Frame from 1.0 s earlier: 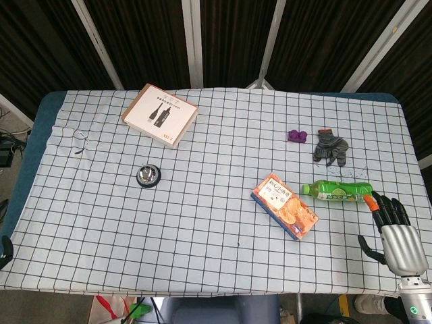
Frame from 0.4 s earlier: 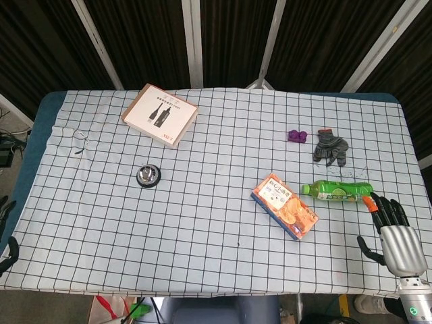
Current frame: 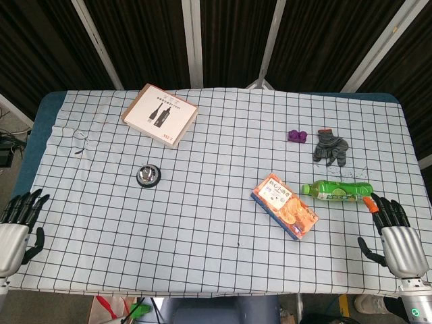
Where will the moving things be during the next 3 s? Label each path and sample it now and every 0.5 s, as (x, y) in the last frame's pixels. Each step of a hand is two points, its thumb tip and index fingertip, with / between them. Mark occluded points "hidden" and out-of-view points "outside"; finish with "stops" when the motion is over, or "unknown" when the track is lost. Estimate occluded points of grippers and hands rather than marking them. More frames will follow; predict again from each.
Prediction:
left robot hand: (40, 229)/(48, 196) (99, 196)/(111, 169) (128, 186)/(139, 161) (143, 182)/(153, 159) (156, 178)/(165, 159) (162, 175)/(171, 155) (100, 192)/(108, 163)

